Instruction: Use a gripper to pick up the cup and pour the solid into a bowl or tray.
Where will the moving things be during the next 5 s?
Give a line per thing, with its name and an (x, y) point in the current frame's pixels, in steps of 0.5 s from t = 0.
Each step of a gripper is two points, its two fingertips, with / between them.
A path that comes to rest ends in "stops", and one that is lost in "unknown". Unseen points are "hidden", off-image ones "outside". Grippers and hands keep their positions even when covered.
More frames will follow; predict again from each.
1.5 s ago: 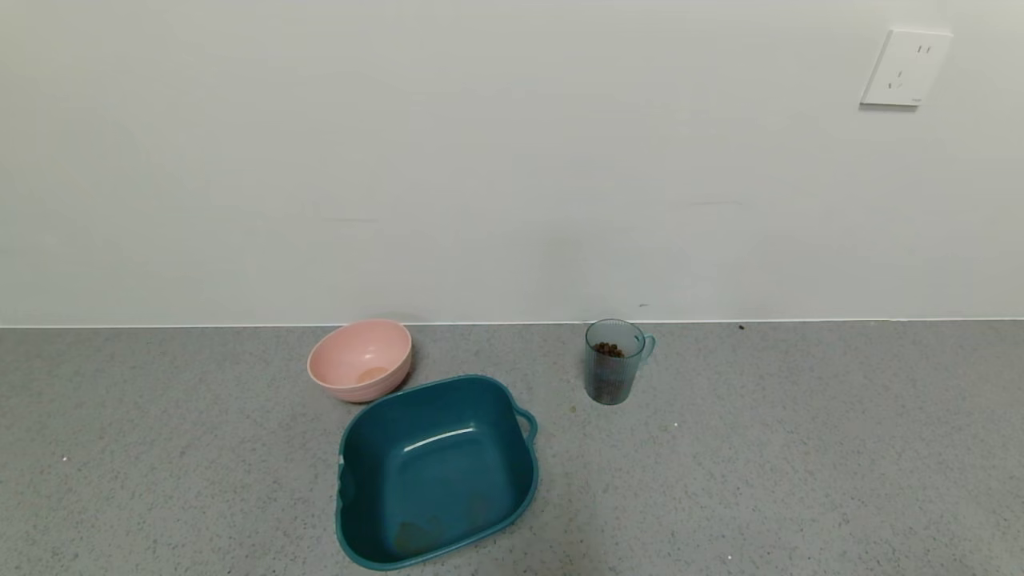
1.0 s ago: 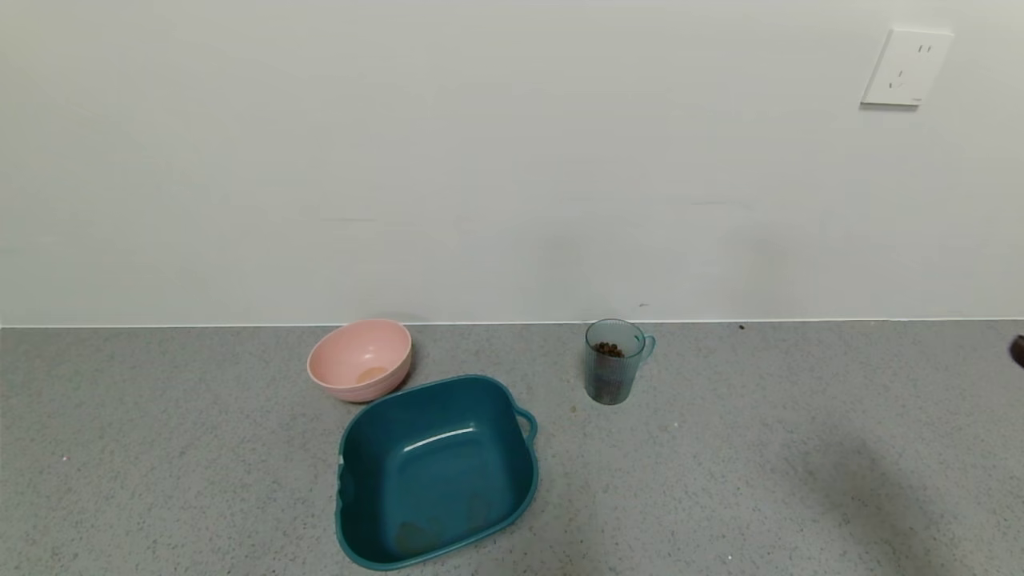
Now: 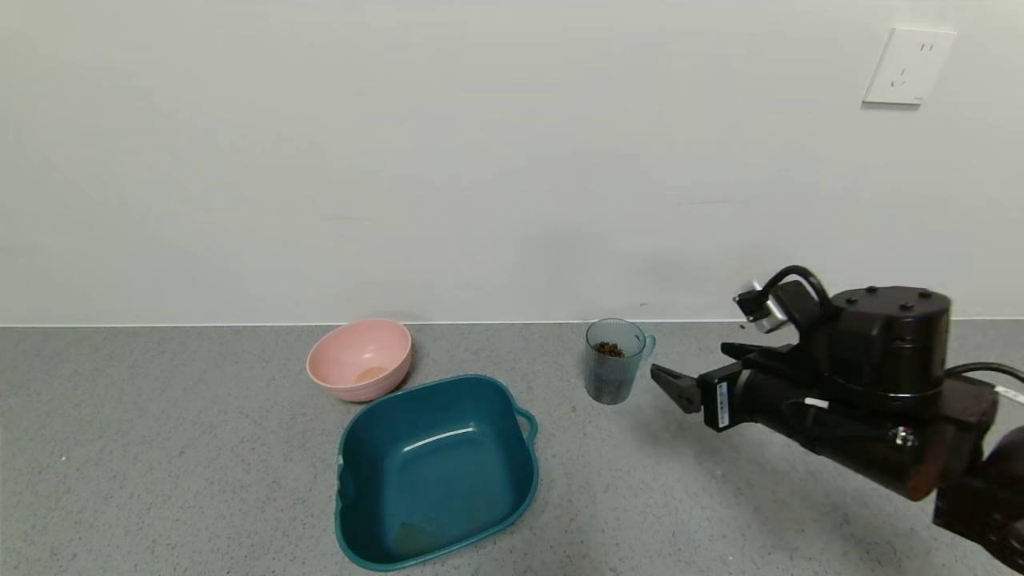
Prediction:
translucent blue cup: (613, 362) (613, 362) (613, 362) (613, 362) (613, 362) (613, 362) (613, 361) (612, 360) (613, 352) (609, 326) (594, 293)
brown coffee beans: (608, 370) (608, 370) (608, 370) (608, 370) (608, 370) (608, 370) (608, 369) (607, 368) (608, 360) (607, 334) (595, 303)
robot's right gripper: (656, 371)/(723, 349) (617, 391)/(680, 375) (596, 391)/(659, 380) (581, 374)/(644, 367) (578, 368)/(639, 362) (578, 364)/(638, 358) (582, 363)/(637, 357) (586, 362)/(632, 357) (588, 357)/(634, 352) (586, 338)/(634, 325) (576, 310)/(622, 284)

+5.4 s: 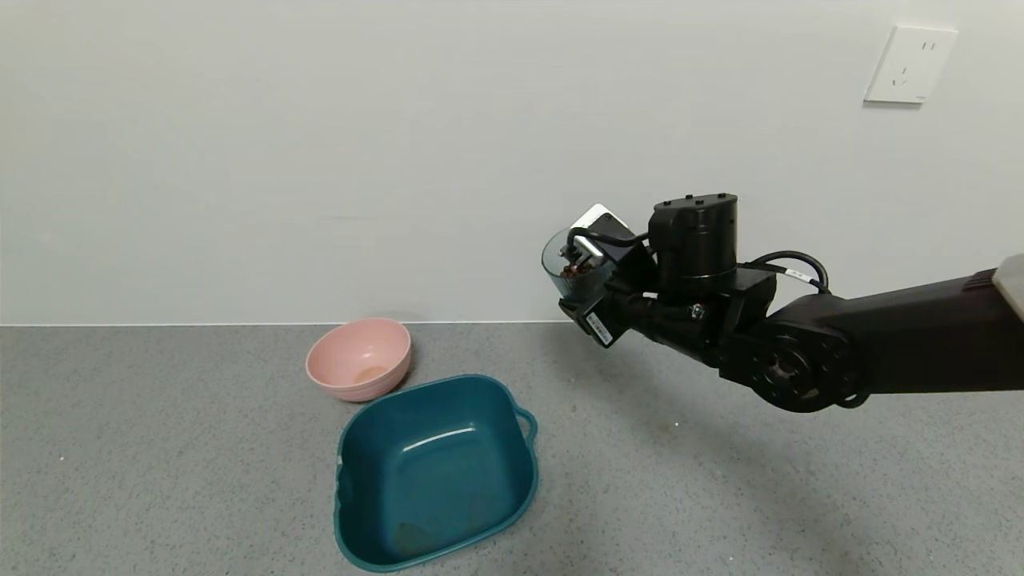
translucent blue cup: (579, 272) (564, 293) (549, 314) (533, 328) (517, 355) (510, 366) (504, 373) (500, 373) (497, 373) stops
brown coffee beans: (582, 283) hidden hidden hidden hidden hidden (509, 387) (503, 390) (494, 400) (482, 430) (470, 460)
robot's right gripper: (566, 300)/(609, 261) (550, 325)/(584, 273) (551, 353)/(573, 295) (545, 362)/(558, 302) (538, 382)/(542, 322) (538, 387)/(528, 328) (542, 388)/(524, 333) (541, 379)/(518, 327) (532, 376)/(504, 327) (529, 382)/(501, 333) (525, 382)/(493, 335)

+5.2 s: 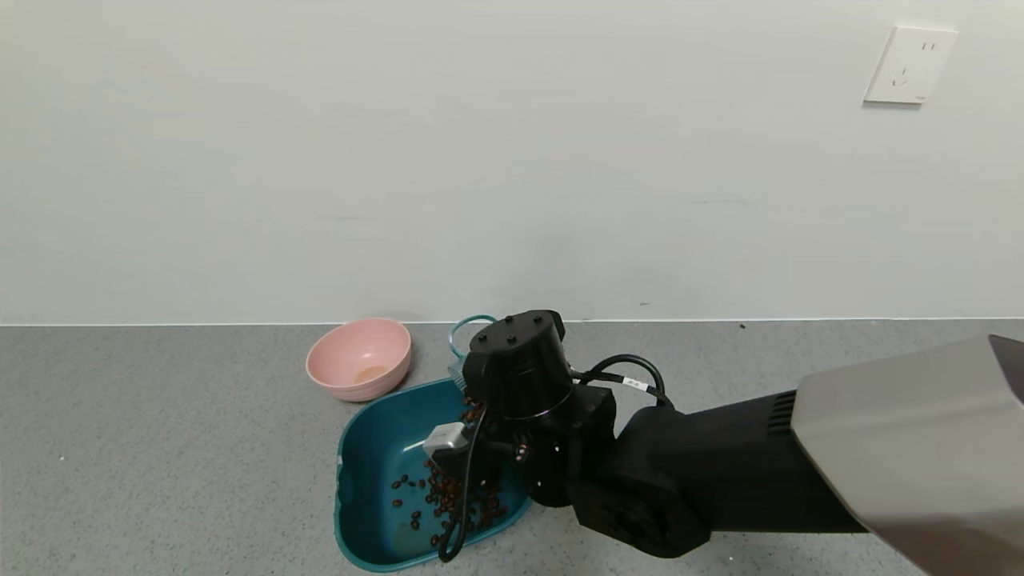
translucent blue cup: (490, 376) (490, 376) (498, 379) (507, 367) (516, 355) (529, 341) (560, 321) (590, 300) (615, 288) (621, 300) (624, 321)
robot's right gripper: (526, 379)/(494, 332) (526, 378)/(495, 331) (529, 385)/(505, 335) (533, 388)/(514, 334) (529, 388)/(523, 330) (545, 360)/(556, 303) (584, 295)/(615, 248) (602, 285)/(643, 254) (598, 303)/(645, 283) (606, 310)/(657, 301) (603, 333)/(654, 323)

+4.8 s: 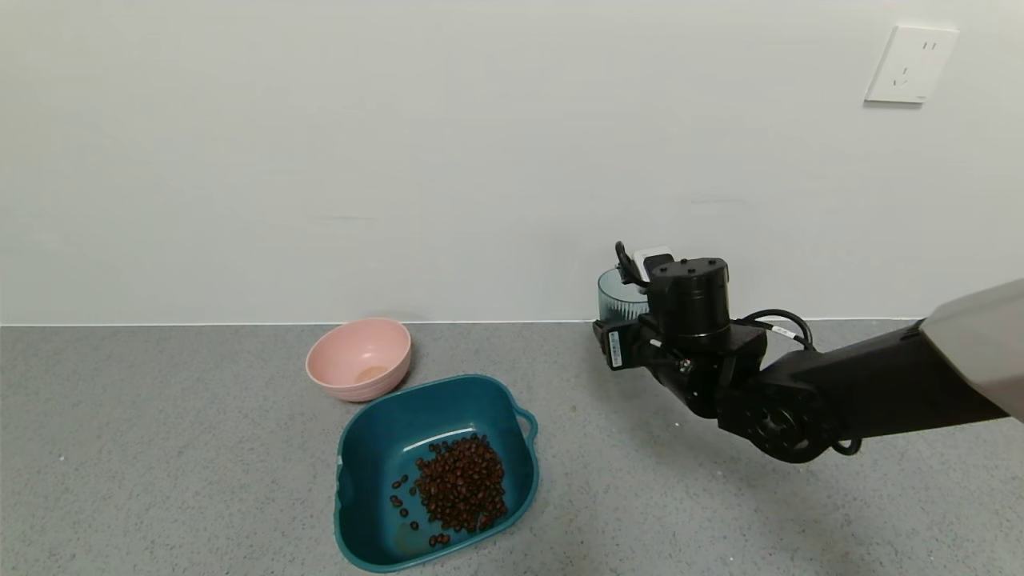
translucent blue cup: (626, 310) (623, 337) (621, 353) (619, 368) (618, 382) stops
robot's right gripper: (603, 323)/(655, 313) (597, 351)/(648, 340) (594, 374)/(644, 362) (595, 386)/(642, 374) (595, 390)/(643, 379) (591, 392)/(646, 379) (588, 397)/(647, 380) (596, 405)/(657, 385) (631, 414)/(698, 387) (754, 473)/(832, 429) (970, 553)/outside

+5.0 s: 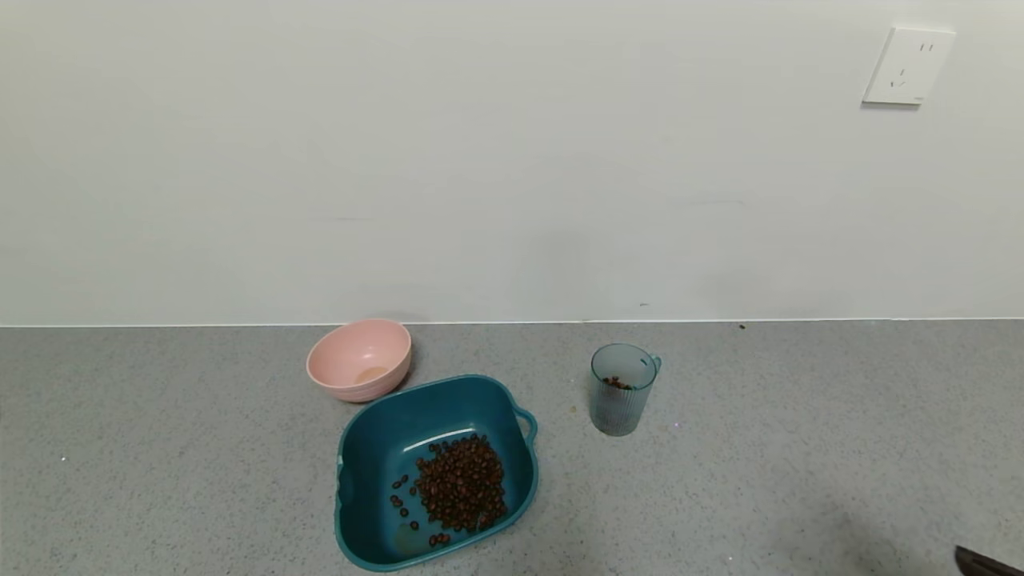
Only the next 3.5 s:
robot's right gripper: (970, 553)/outside outside outside outside outside outside stops

